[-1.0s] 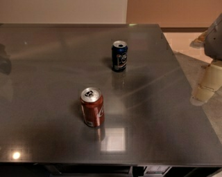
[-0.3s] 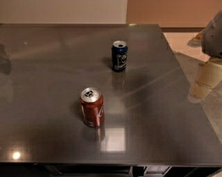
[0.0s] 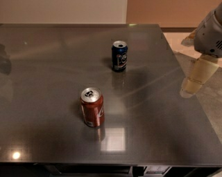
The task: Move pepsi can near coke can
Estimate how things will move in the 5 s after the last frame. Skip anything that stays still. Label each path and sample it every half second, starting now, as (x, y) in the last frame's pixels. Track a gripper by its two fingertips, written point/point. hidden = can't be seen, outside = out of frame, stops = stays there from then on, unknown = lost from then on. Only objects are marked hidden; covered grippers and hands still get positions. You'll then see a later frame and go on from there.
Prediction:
blue Pepsi can: (119, 56) (119, 56) (119, 56) (119, 56) (119, 56) (119, 56) (119, 56) (119, 57) (120, 58) (122, 62) (125, 66)
robot gripper: (185, 95)/(182, 43) (172, 87)/(173, 41) (160, 81)/(164, 41) (148, 74)/(155, 41) (135, 69)/(145, 41) (123, 64)/(134, 41) (117, 62)/(126, 41) (114, 60)/(121, 43) (115, 57)/(120, 46) (119, 60)/(122, 49) (123, 66)/(124, 52)

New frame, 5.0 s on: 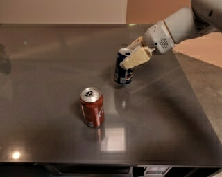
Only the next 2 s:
blue Pepsi can: (125, 66) (124, 76) (121, 87) (119, 92) (119, 95)
robot gripper: (123, 66)/(124, 52) (123, 76)/(123, 60) (121, 88)/(119, 69) (119, 95)/(116, 75) (119, 98)/(115, 77)

